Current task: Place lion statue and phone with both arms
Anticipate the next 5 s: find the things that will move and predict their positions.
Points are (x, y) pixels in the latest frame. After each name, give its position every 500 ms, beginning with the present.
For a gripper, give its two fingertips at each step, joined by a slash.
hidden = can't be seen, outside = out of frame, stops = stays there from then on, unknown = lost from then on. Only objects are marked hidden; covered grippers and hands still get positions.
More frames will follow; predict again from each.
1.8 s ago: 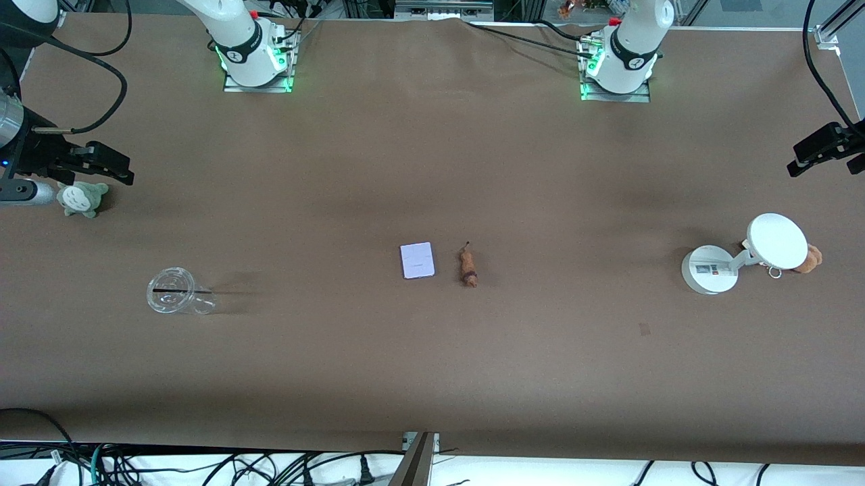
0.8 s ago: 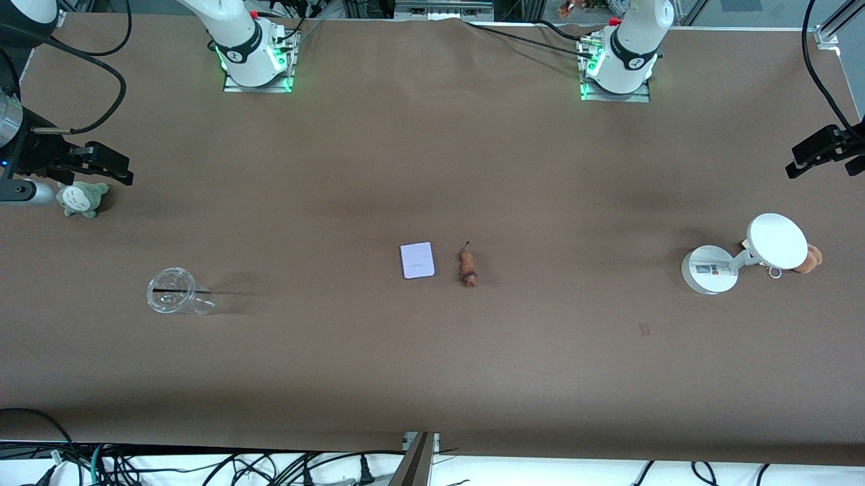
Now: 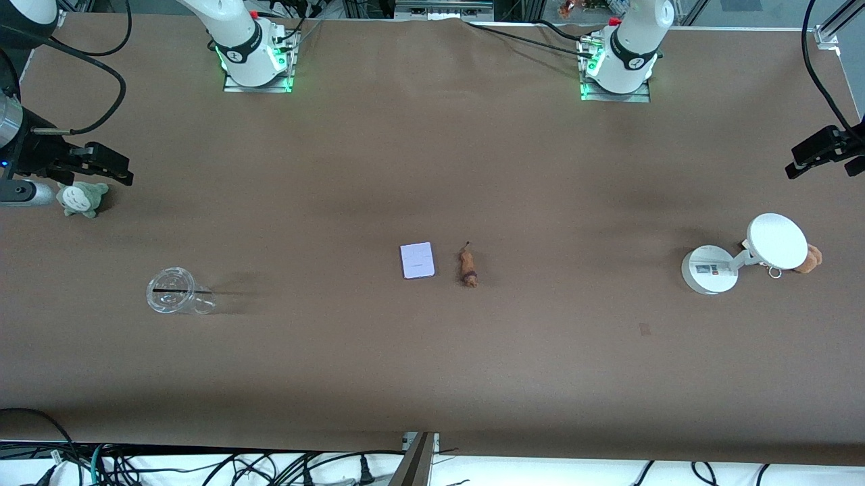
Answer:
robot's left gripper: (790, 174)/(846, 170) (790, 174)/(846, 170) (790, 174)/(846, 171) (784, 171)/(838, 168) (775, 175)/(827, 173) (758, 186)/(807, 184) (731, 203)/(776, 202) (667, 211)/(711, 211) (573, 265)/(613, 258) (488, 275)/(524, 262) (448, 266)/(482, 253)

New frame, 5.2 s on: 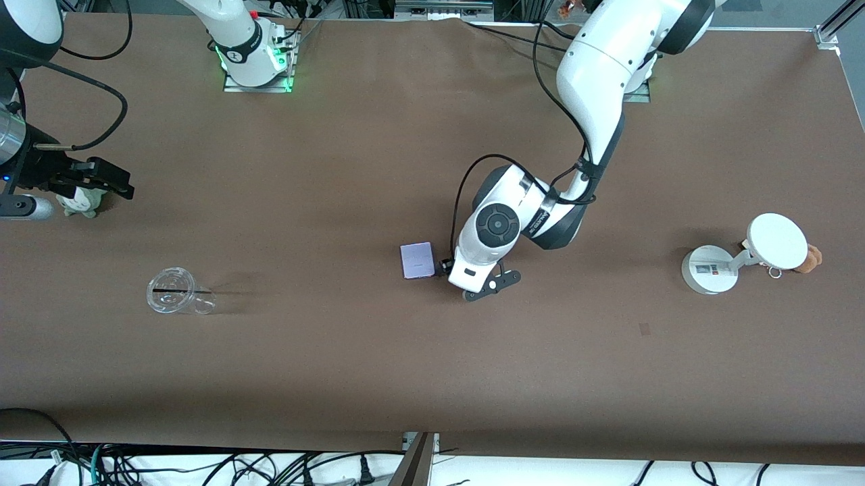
small brown lion statue: hidden hidden hidden hidden hidden (645, 281) (645, 288) (639, 293) stops
lavender folded phone: (418, 261) (418, 261) (418, 261) (418, 261) (418, 261) (418, 261) (418, 261) (418, 261) (411, 269) (357, 297) (288, 317)
robot's left gripper: (447, 269)/(480, 256) (454, 273)/(479, 263) (481, 284)/(494, 280) (529, 301)/(545, 299) (608, 294)/(624, 293) (633, 278)/(648, 277) (634, 289)/(649, 288) (627, 299)/(641, 297) (620, 300)/(643, 296) (615, 298)/(648, 293) (636, 271)/(674, 267)
robot's right gripper: (77, 193)/(130, 194) (104, 202)/(155, 201) (147, 212)/(195, 208) (263, 250)/(307, 247) (351, 262)/(389, 262) (382, 259)/(418, 258) (398, 258)/(433, 256) (400, 261)/(434, 258) (404, 262)/(434, 258) (341, 301)/(373, 304) (266, 309)/(297, 315)

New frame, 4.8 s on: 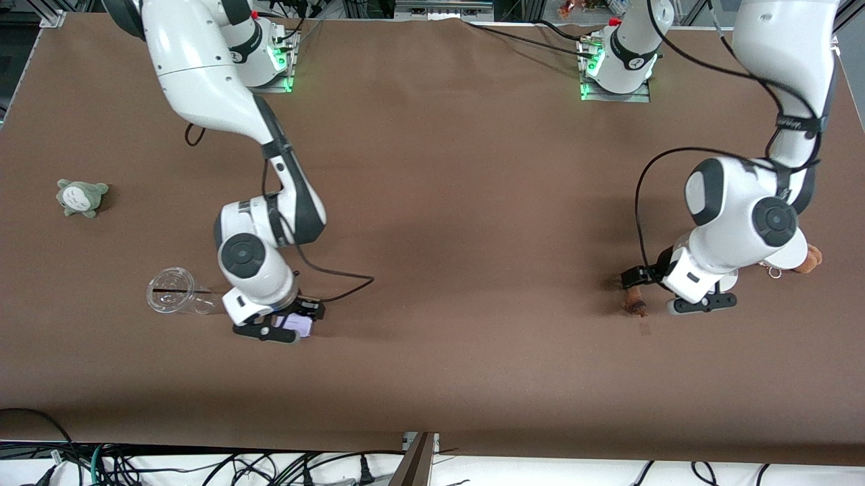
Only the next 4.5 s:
lavender folded phone: (296, 320) (278, 313) (261, 306) (253, 303) stops
robot's left gripper: (624, 285)/(660, 281) (656, 250)/(697, 246) (695, 218)/(741, 213) (719, 194)/(771, 188) (724, 192)/(776, 186) (732, 189)/(787, 186) (743, 176)/(801, 175) stops
robot's right gripper: (283, 311)/(314, 317) (258, 304)/(290, 308) (243, 301)/(275, 303) (236, 300)/(267, 300) (231, 298)/(263, 299) (224, 305)/(262, 305) (185, 305)/(229, 305) (120, 245)/(169, 248) (68, 187)/(120, 192) (48, 152)/(101, 157)

